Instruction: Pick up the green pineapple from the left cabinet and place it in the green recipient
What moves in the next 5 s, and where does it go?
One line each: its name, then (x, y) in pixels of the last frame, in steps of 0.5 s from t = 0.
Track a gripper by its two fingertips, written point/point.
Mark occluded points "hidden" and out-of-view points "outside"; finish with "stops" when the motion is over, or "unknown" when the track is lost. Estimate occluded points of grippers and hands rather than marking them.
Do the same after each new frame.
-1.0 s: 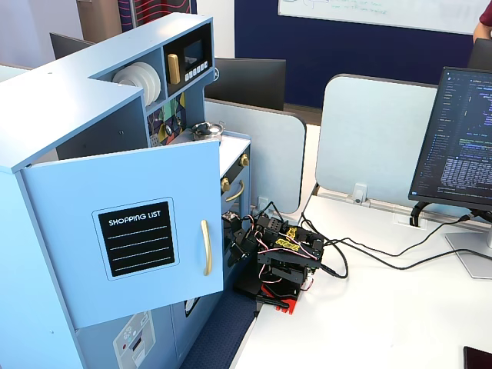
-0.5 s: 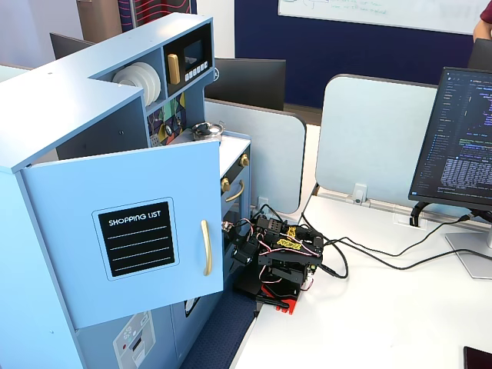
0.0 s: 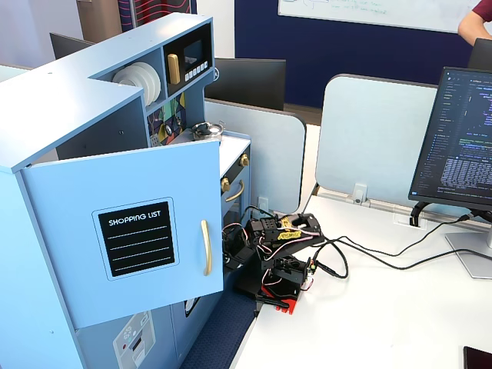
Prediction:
black robot gripper: (209, 268)/(211, 271) (196, 257)/(198, 261) (182, 246)/(184, 254) (167, 236)/(169, 249) (152, 236)/(155, 251) (138, 238)/(141, 255) (130, 243)/(131, 254) (128, 244)/(129, 253) (152, 224)/(153, 233) (172, 196)/(172, 204) (188, 154)/(186, 162)

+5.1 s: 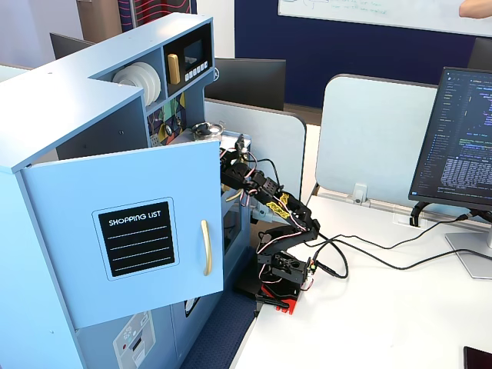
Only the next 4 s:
black robot gripper: (191, 146)/(189, 153) (176, 144)/(174, 151) (161, 143)/(159, 150) (156, 140)/(155, 149) (159, 139)/(158, 154) (182, 159)/(180, 169) (198, 205)/(198, 210) (206, 238)/(207, 242) (215, 259)/(218, 263)

